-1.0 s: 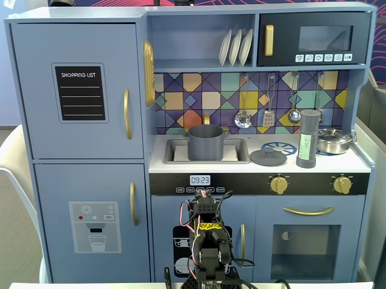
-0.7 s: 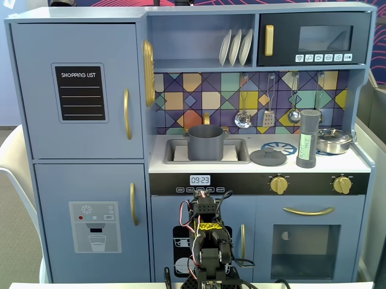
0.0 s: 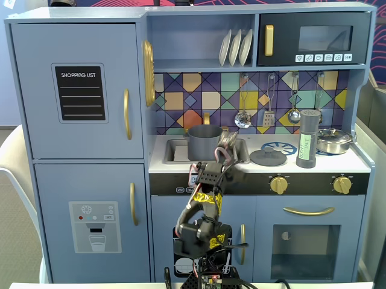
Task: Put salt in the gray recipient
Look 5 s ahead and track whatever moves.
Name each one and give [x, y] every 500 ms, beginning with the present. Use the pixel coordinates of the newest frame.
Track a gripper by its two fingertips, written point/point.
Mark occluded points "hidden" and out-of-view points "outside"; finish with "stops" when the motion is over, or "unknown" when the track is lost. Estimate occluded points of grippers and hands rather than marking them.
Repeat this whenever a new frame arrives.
gray salt shaker: [308, 138] [308, 138] [308, 138] [295, 127] [281, 115] [246, 106] [204, 101] [196, 101] [198, 105] [196, 103] [195, 98]
black robot gripper: [226, 167]/[244, 175] [276, 143]/[297, 138] [296, 143]/[314, 141] [287, 129]/[300, 132] [277, 114]/[287, 123] [248, 101]/[249, 114] [210, 94]/[200, 108] [205, 96]/[190, 106] [206, 100]/[190, 108] [204, 98]/[188, 107] [203, 93]/[191, 107]

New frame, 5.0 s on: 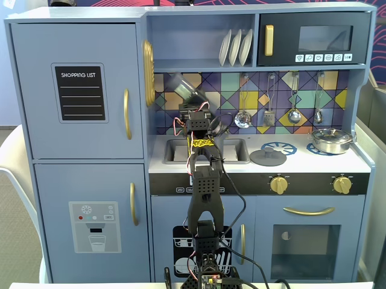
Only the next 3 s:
gray salt shaker: [195, 98] [256, 94] [308, 119] [308, 134] [306, 137] stops
black robot gripper: [203, 93]/[191, 107] [250, 90]/[265, 99] [303, 114]/[321, 113] [303, 132]/[319, 134] [300, 133]/[318, 132] [300, 138]/[323, 141] [219, 172]/[230, 173]

